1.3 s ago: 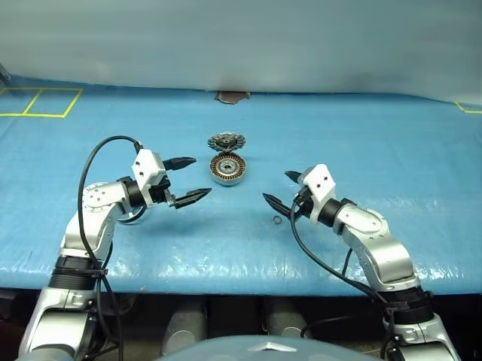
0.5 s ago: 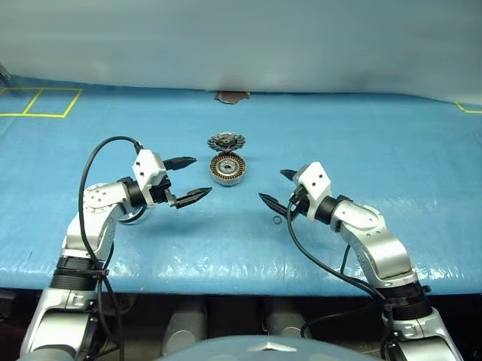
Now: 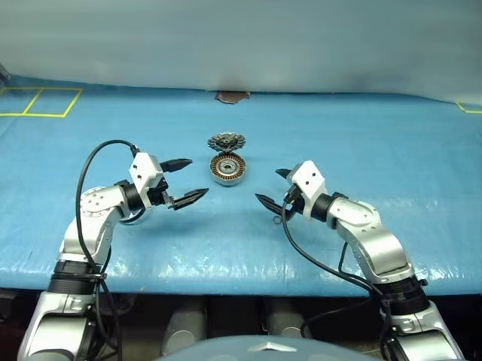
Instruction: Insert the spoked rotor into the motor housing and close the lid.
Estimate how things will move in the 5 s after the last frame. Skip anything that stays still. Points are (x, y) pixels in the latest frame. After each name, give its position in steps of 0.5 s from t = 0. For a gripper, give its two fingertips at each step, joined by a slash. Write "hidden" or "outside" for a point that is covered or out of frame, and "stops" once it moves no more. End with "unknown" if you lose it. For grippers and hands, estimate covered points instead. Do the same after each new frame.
motor housing with lid: (227, 160) (227, 160) (226, 160) (226, 160) (224, 160) (222, 160) (221, 160) (221, 160) (221, 162) (221, 165) (219, 170)
left gripper: (193, 161)/(209, 189) (190, 168)/(207, 194) (187, 175)/(206, 200) (186, 180)/(205, 205) (187, 182)/(206, 206) (187, 184)/(206, 209) (186, 185)/(205, 209) (185, 185)/(205, 209) (185, 184)/(205, 208) (186, 183)/(205, 207) (178, 183)/(198, 208)
right gripper: (255, 194)/(275, 171) (244, 195)/(259, 167) (234, 196)/(243, 164) (224, 197)/(227, 161) (222, 198)/(224, 160) (222, 195)/(223, 157) (220, 191)/(222, 154) (220, 191)/(221, 154) (220, 189)/(221, 156) (219, 185)/(221, 156) (219, 191)/(220, 161)

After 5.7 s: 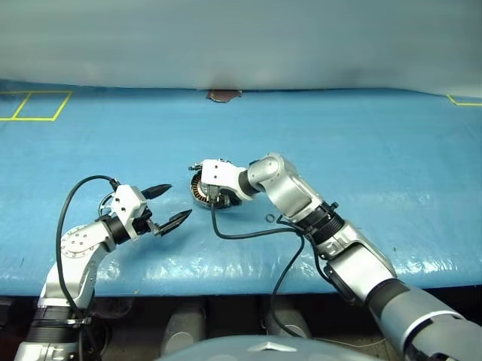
left gripper: (172, 185)/(192, 210) (170, 187)/(190, 210) (170, 187)/(190, 210) (171, 186)/(191, 209) (178, 182)/(196, 208) (189, 180)/(205, 208) (191, 181)/(205, 209) (192, 183)/(206, 211) (194, 186)/(208, 214) (203, 193)/(215, 223) (215, 201)/(223, 232)
right gripper: (205, 205)/(209, 175) (199, 203)/(208, 173) (197, 203)/(208, 171) (196, 204)/(207, 167) (227, 188)/(246, 166) (257, 203)/(278, 187) (263, 215)/(284, 200) (267, 221)/(286, 209) (270, 220)/(284, 212) (271, 219)/(282, 212) (272, 218)/(279, 213)

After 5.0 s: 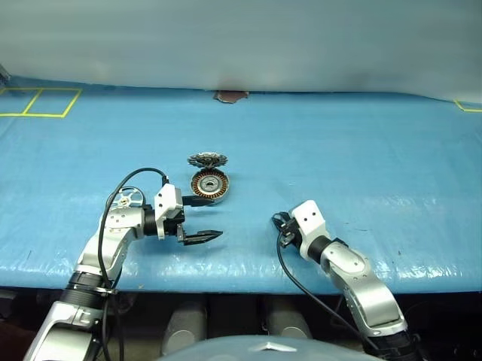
small metal ring: (276, 217) (248, 200) (228, 186) (213, 179) (208, 181) (207, 182) stops
left gripper: (215, 201)/(223, 232) (207, 198)/(218, 227) (195, 192)/(209, 220) (187, 188)/(203, 213) (186, 186)/(203, 211) stops
right gripper: (272, 218)/(279, 213) (244, 202)/(250, 195) (224, 189)/(230, 181) (211, 182)/(215, 176) (205, 184)/(210, 178) (205, 184)/(209, 178) (203, 185)/(208, 179) (202, 187)/(206, 180) stops

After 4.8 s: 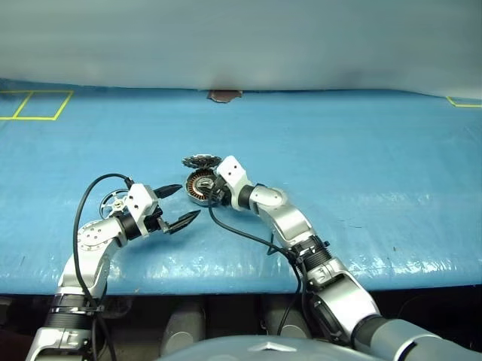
left gripper: (182, 185)/(201, 210) (182, 184)/(201, 208) (182, 184)/(201, 208) (182, 184)/(201, 209) (180, 185)/(197, 209) (171, 192)/(187, 218) (149, 204)/(168, 225) (111, 204)/(138, 218) (97, 198)/(128, 211) (103, 196)/(133, 209) (110, 196)/(139, 209)
right gripper: (199, 189)/(207, 180) (200, 184)/(206, 179) (201, 184)/(206, 181) (204, 184)/(208, 181) (207, 183)/(210, 180) (211, 191)/(217, 181) (211, 203)/(219, 186) (206, 215)/(214, 196) (204, 222)/(213, 203) stops

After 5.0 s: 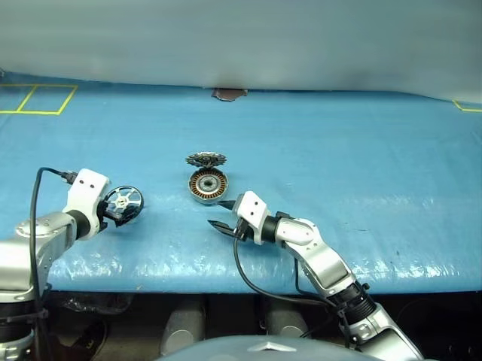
spoked rotor: (123, 203) (122, 205) (121, 205) (121, 205) (122, 206) (129, 208) (133, 208) (132, 208) (134, 209) stops
left gripper: (110, 196)/(139, 209) (115, 199)/(139, 211) (117, 201)/(137, 211) (119, 203)/(137, 212) (118, 204)/(141, 213) (120, 203)/(148, 211) (123, 205)/(151, 211) (121, 202)/(148, 209) (125, 202)/(149, 208) (126, 205)/(153, 211) (128, 206)/(156, 211)

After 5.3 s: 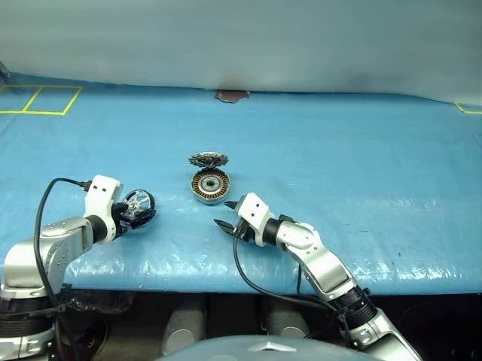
spoked rotor: (137, 208) (137, 208) (142, 205) (147, 201) (151, 199) stops
left gripper: (129, 205)/(157, 211) (129, 205)/(157, 210) (133, 203)/(161, 208) (138, 200)/(165, 205) (142, 197)/(168, 202) (142, 195)/(166, 199) (141, 192)/(165, 195) (141, 192)/(164, 195) (142, 191)/(165, 196) (144, 190)/(167, 197) (144, 192)/(168, 201)
right gripper: (213, 220)/(224, 203) (214, 218)/(224, 202) (215, 215)/(226, 199) (217, 212)/(228, 196) stops

